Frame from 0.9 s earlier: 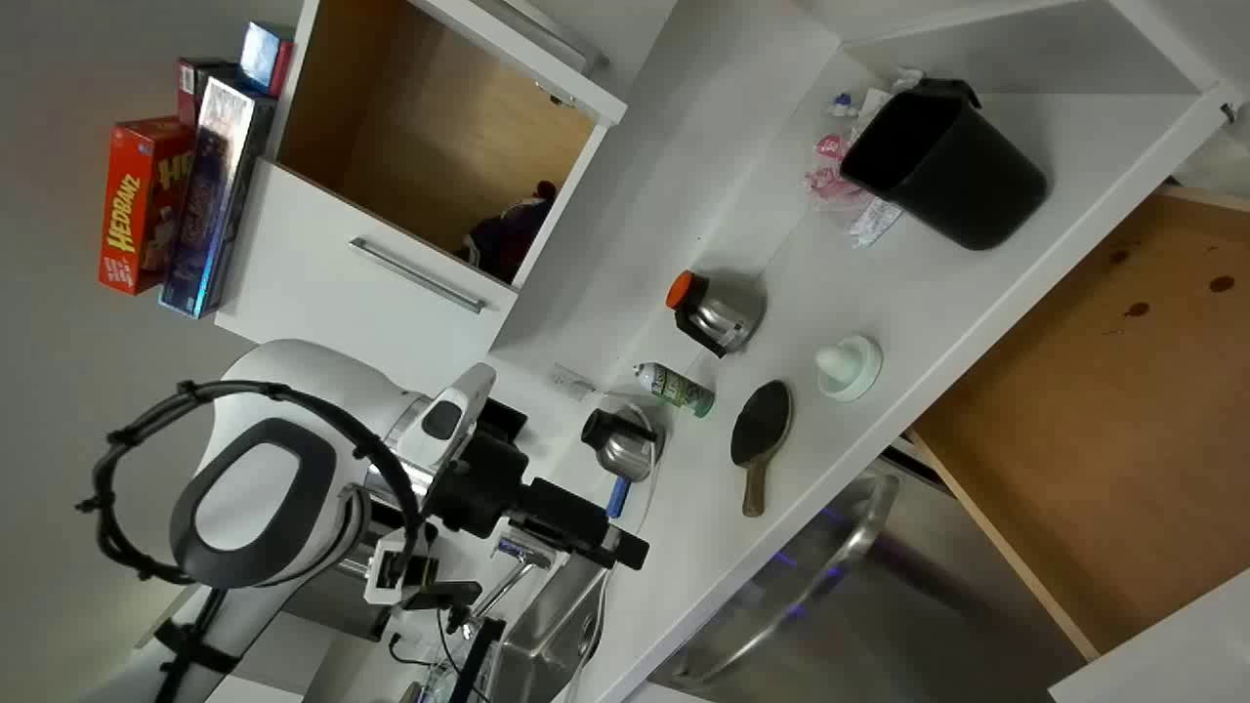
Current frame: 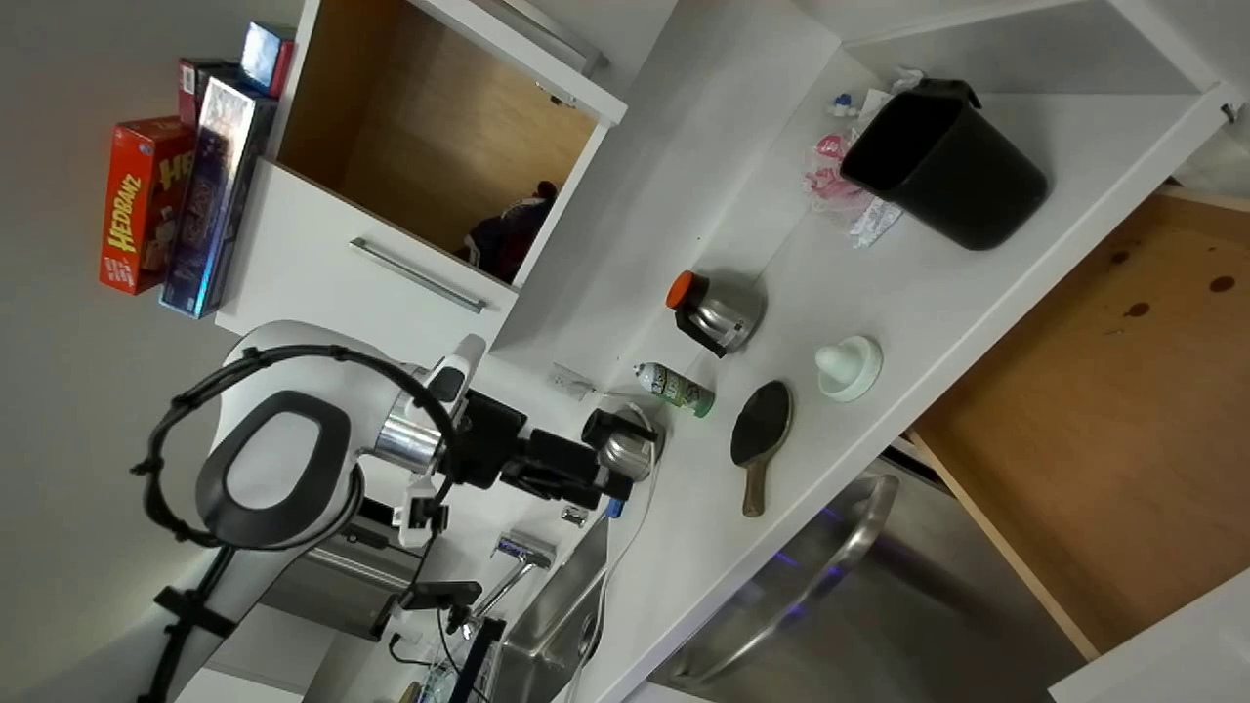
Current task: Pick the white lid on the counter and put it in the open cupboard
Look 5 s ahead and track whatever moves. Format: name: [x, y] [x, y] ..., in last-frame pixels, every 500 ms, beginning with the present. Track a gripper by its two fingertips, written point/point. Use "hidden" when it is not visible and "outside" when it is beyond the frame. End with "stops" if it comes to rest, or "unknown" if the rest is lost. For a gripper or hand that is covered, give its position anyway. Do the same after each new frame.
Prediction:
white lid with knob: [846, 367] [846, 367] [846, 367] [846, 367] [846, 367] [846, 367] [846, 366] [846, 365] [782, 335] [703, 297] [628, 263]
gripper: [630, 486]/[599, 498] [678, 392]/[650, 398] [751, 405]/[726, 402] [754, 407]/[727, 402] [783, 383]/[753, 375] [814, 369]/[787, 355] [832, 365]/[806, 347] [846, 363]/[832, 352] [834, 357]/[822, 346] [758, 303]/[746, 292] [613, 259]/[602, 251]

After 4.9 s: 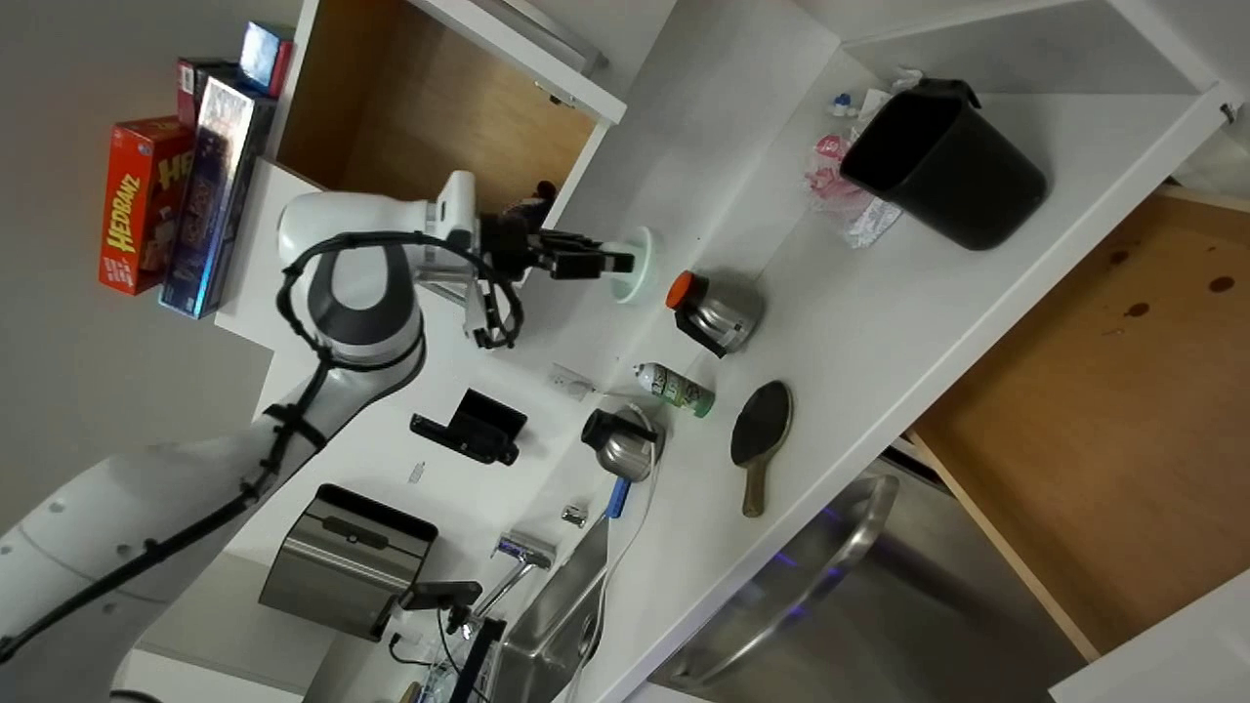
white lid with knob: [635, 264] [587, 260] [539, 257] [491, 237] [465, 220] [475, 223] [490, 226] [505, 224] [520, 223] stops
gripper: [634, 262]/[623, 253] [517, 261]/[507, 258] [523, 262]/[513, 258] [483, 229]/[471, 228] [459, 213]/[447, 215] [471, 216]/[459, 221] [491, 220]/[480, 226] [503, 213]/[493, 220] [512, 211]/[501, 217] [506, 206]/[487, 219] [490, 196]/[473, 209]

